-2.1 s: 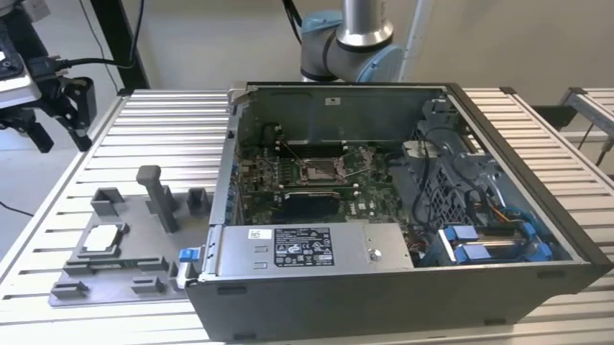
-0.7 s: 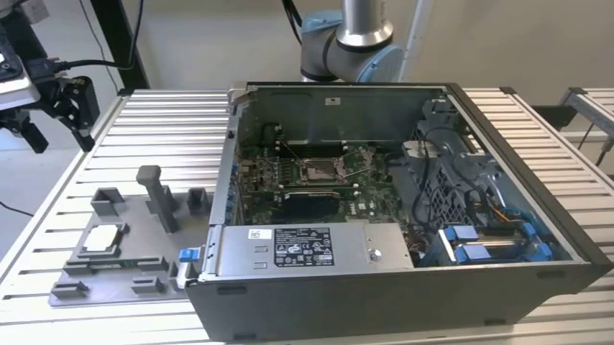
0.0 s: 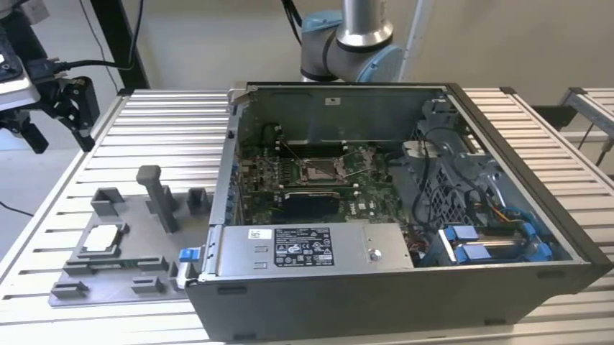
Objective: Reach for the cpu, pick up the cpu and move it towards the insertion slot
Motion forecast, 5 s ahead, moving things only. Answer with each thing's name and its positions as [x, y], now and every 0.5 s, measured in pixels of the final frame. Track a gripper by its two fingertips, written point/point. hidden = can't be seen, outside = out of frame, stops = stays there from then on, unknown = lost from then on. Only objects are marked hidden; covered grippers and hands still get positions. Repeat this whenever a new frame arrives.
gripper: [64, 144]/[64, 144] [64, 144]/[64, 144] [91, 138]/[28, 138] [95, 139]/[26, 139] [97, 144]/[29, 144] [98, 149]/[31, 149] [100, 154]/[34, 154] [102, 158]/[36, 159] [103, 163]/[39, 164] [105, 167]/[42, 168] [107, 172]/[45, 173]

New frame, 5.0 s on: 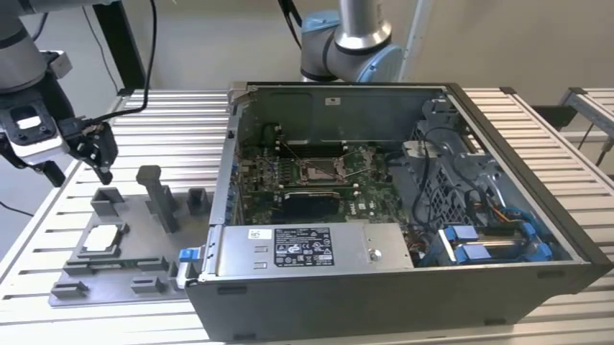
gripper: [107, 172]/[45, 173] [108, 176]/[47, 177] [109, 182]/[48, 183] [111, 187]/[50, 188] [112, 193]/[52, 194] [112, 198]/[53, 199] [113, 204]/[54, 205] [113, 209]/[54, 210] [114, 214]/[56, 215] [116, 217]/[58, 218] [116, 220]/[59, 221]

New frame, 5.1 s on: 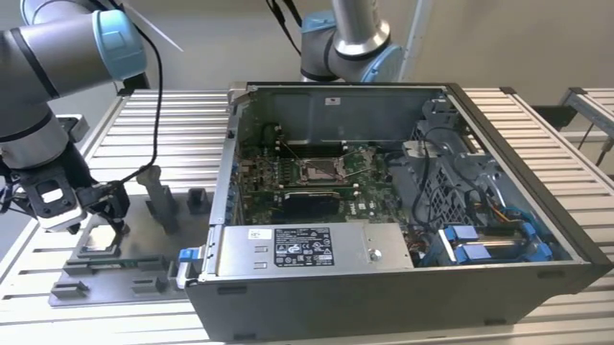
gripper: [116, 221]/[59, 222] [117, 224]/[61, 225] [119, 227]/[62, 228] [119, 228]/[63, 229] [119, 228]/[63, 229] [119, 228]/[63, 230] [119, 229]/[64, 230] [119, 229]/[64, 230] [119, 229]/[63, 230] [97, 233]/[92, 233] [94, 234]/[94, 234]

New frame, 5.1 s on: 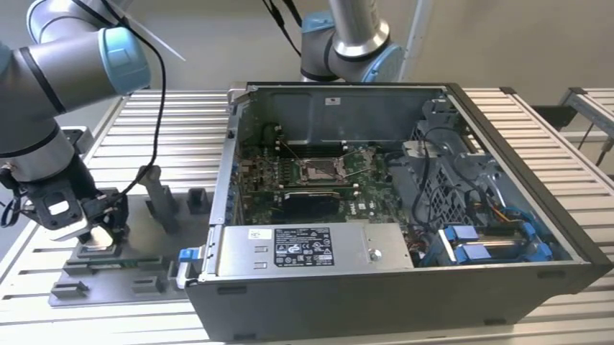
silver square CPU: [100, 237] [97, 233] [94, 229] [90, 223] [85, 217] [81, 212] [76, 205] [70, 197] [62, 187] [51, 175] [44, 166]
gripper: [94, 234]/[94, 234] [92, 231]/[92, 231] [90, 227]/[90, 227] [90, 226]/[90, 226] [86, 221]/[86, 221] [81, 213]/[81, 213] [76, 204]/[76, 204] [69, 194]/[69, 194] [63, 184]/[63, 184] [56, 173]/[56, 173] [48, 160]/[48, 160]

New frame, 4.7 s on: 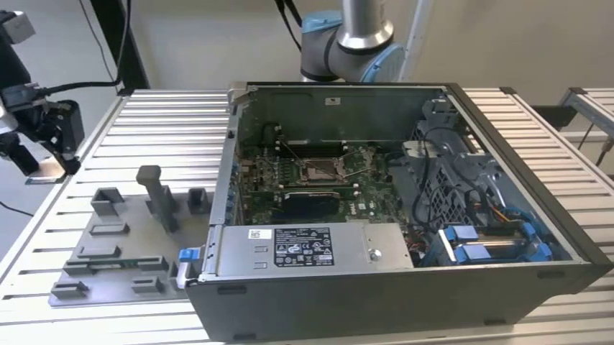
silver square CPU: [47, 171] [42, 163] [36, 156] [30, 148] [25, 141] [35, 140] [50, 140] [67, 140] [87, 139] [106, 139] [126, 138]
gripper: [53, 168]/[53, 168] [45, 155]/[45, 155] [37, 142]/[37, 142] [34, 137]/[34, 137] [34, 137]/[34, 137] [40, 137]/[40, 137] [54, 137]/[54, 137] [73, 137]/[73, 137] [92, 138]/[92, 138] [111, 138]/[111, 138] [131, 138]/[131, 138]

